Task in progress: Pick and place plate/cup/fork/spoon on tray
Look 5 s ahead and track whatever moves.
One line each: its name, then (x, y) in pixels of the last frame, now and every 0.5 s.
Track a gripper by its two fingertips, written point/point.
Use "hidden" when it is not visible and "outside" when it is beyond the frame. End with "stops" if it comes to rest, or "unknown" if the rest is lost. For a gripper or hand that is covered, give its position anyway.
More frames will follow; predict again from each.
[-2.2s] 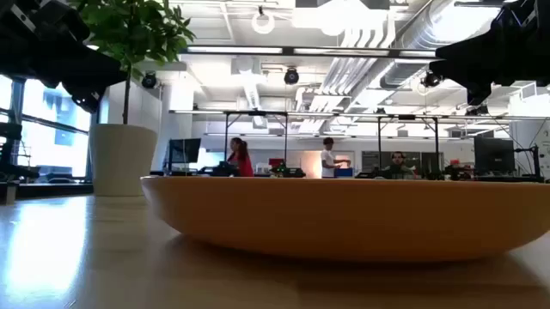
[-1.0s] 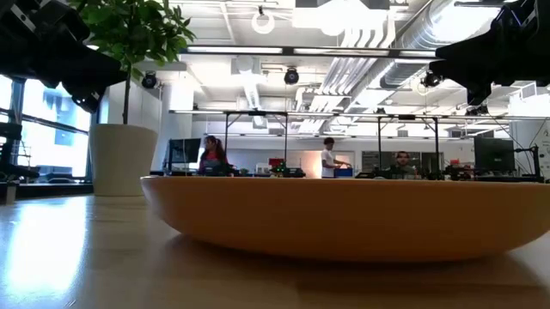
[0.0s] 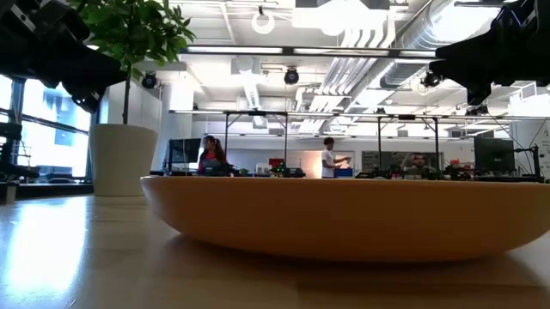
robot's left gripper: (126, 75)/(120, 67) (126, 75)/(120, 67) (126, 75)/(120, 67) (127, 74)/(121, 65) (133, 18)/(128, 5) outside outside outside outside (231, 31)/(235, 15) (242, 87)/(249, 73)

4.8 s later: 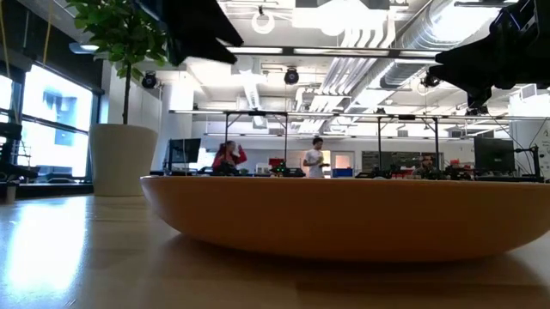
orange plate: (354, 219) (354, 219) (354, 219) (354, 219) (353, 219) (344, 217) (336, 210) (369, 167) (374, 113) (334, 135) (302, 157)
robot's left gripper: (239, 65)/(245, 50) (242, 113)/(248, 100) (243, 144)/(252, 129) (239, 178)/(250, 166) (237, 208)/(252, 198) (242, 209)/(251, 203) (256, 199)/(256, 199) (281, 166)/(281, 166) (296, 137)/(296, 137) (274, 141)/(274, 141) (252, 150)/(252, 150)

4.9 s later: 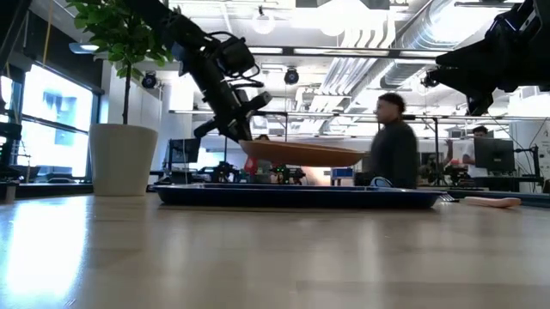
orange plate: (302, 154) (301, 170) (298, 179) (299, 184) stops
robot's left gripper: (253, 149)/(253, 149) (251, 166)/(251, 166) (247, 177)/(247, 177) (244, 178)/(249, 176) (242, 170)/(248, 168) (250, 134)/(255, 130) (254, 76)/(257, 71) (258, 47)/(261, 40) (263, 27)/(265, 18) stops
robot's right gripper: (436, 63)/(430, 76) (436, 65)/(430, 77) (436, 64)/(430, 77) (436, 64)/(430, 77) (436, 49)/(430, 63) outside/(443, 13) outside (450, 20)/(454, 32) (460, 74)/(470, 82) (465, 101)/(479, 106) (463, 116)/(477, 119)

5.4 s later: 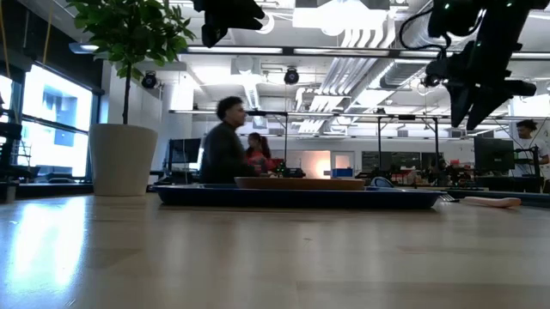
fork with pink handle: (481, 201) (481, 201) (481, 201) (481, 201) (483, 201) (480, 198) (451, 181) (401, 149) (375, 139) (384, 165) (389, 185)
robot's right gripper: (456, 128)/(469, 131) (457, 157)/(473, 158) (456, 181)/(473, 180) (461, 202)/(477, 199) (465, 205)/(472, 204) (465, 203)/(466, 203) (438, 174)/(439, 174) (383, 134)/(383, 134) (369, 128)/(369, 128) (375, 165)/(375, 165) (383, 187)/(383, 187)

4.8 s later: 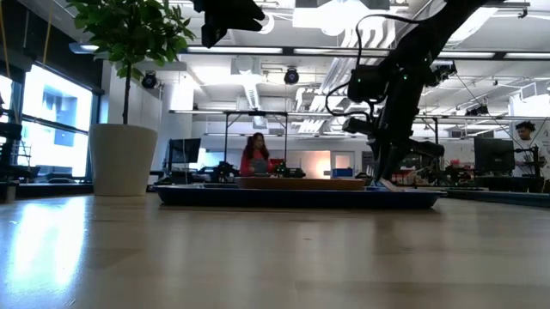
fork with pink handle: (388, 184) (391, 186) (395, 188) (395, 192) stops
robot's right gripper: (380, 182)/(380, 183) (385, 186)/(385, 186) (391, 188)/(391, 188) (393, 193)/(393, 193) (392, 193)/(392, 193) (395, 194)/(395, 194) (394, 194)/(395, 194) (394, 193)/(394, 193) (394, 193)/(394, 193) (393, 193)/(394, 193) (389, 192)/(389, 192)

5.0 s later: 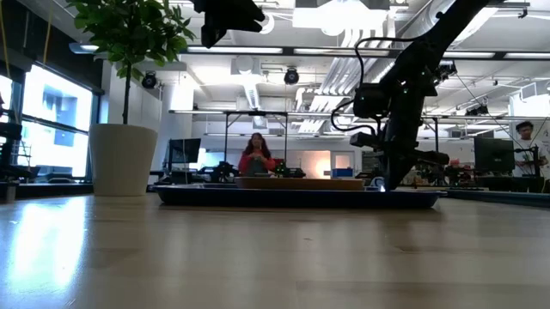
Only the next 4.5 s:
robot's right gripper: (389, 192)/(389, 192) (389, 192)/(389, 192) (386, 191)/(390, 192) (378, 189)/(387, 192) (374, 188)/(383, 191) (368, 185)/(377, 189) (380, 188)/(388, 191) (387, 192)/(394, 194) stops

